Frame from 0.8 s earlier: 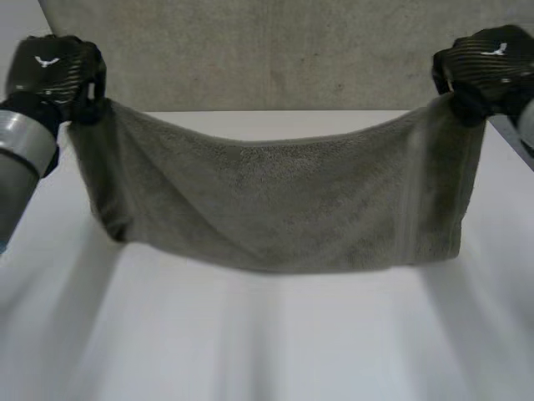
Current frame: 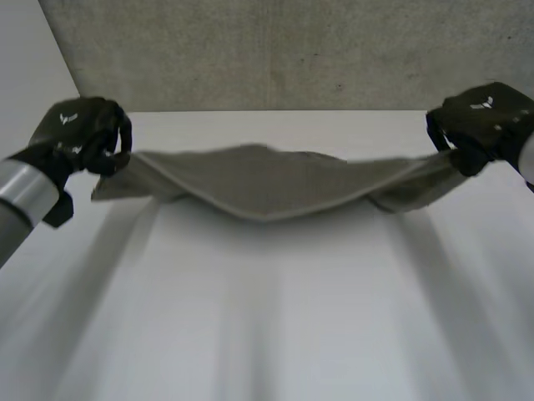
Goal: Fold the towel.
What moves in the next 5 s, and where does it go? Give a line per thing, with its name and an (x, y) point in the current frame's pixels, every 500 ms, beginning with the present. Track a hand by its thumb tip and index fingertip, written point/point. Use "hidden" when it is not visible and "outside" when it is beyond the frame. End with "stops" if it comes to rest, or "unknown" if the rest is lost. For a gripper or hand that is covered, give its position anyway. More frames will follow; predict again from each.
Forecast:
gray towel: (277, 180) (291, 234) (297, 261) (294, 260) (290, 260) (291, 260) (373, 264) (334, 266) (310, 267) (312, 268) (318, 270)
left robot hand: (126, 160)/(126, 151) (148, 194)/(151, 187) (158, 211)/(162, 194) (156, 210)/(160, 170) (154, 208)/(158, 146) (150, 206)/(153, 197) (159, 221)/(157, 177) (160, 227)/(158, 180) (174, 236)/(174, 188) (201, 251)/(204, 200) (212, 248)/(215, 193)
right robot hand: (454, 160)/(444, 151) (463, 196)/(453, 189) (465, 224)/(449, 204) (458, 244)/(431, 196) (451, 263)/(412, 187) (468, 315)/(439, 265) (523, 249)/(527, 241) (392, 256)/(381, 228) (348, 280)/(325, 231) (407, 306)/(384, 261) (419, 305)/(400, 275)

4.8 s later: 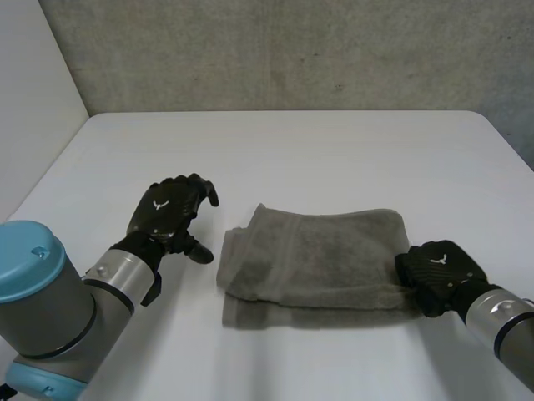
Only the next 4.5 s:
gray towel: (316, 270) (321, 271) (324, 272) (324, 272) (324, 273) (324, 273) (325, 274) (316, 277) (279, 285) (282, 288)
left robot hand: (211, 259)/(216, 205) (212, 231)/(213, 176) (213, 216)/(211, 160) (214, 207)/(212, 150) (218, 197)/(215, 137) (222, 212)/(220, 153) (223, 212)/(221, 153) (220, 184)/(214, 119) (217, 156)/(203, 86) (265, 259)/(262, 195)
right robot hand: (419, 301)/(403, 279) (419, 312)/(395, 269) (428, 312)/(403, 269) (418, 296)/(396, 263) (393, 294)/(370, 253) (417, 310)/(403, 288) (424, 319)/(404, 287) (370, 294)/(359, 268) (246, 331)/(215, 292) (331, 308)/(299, 230)

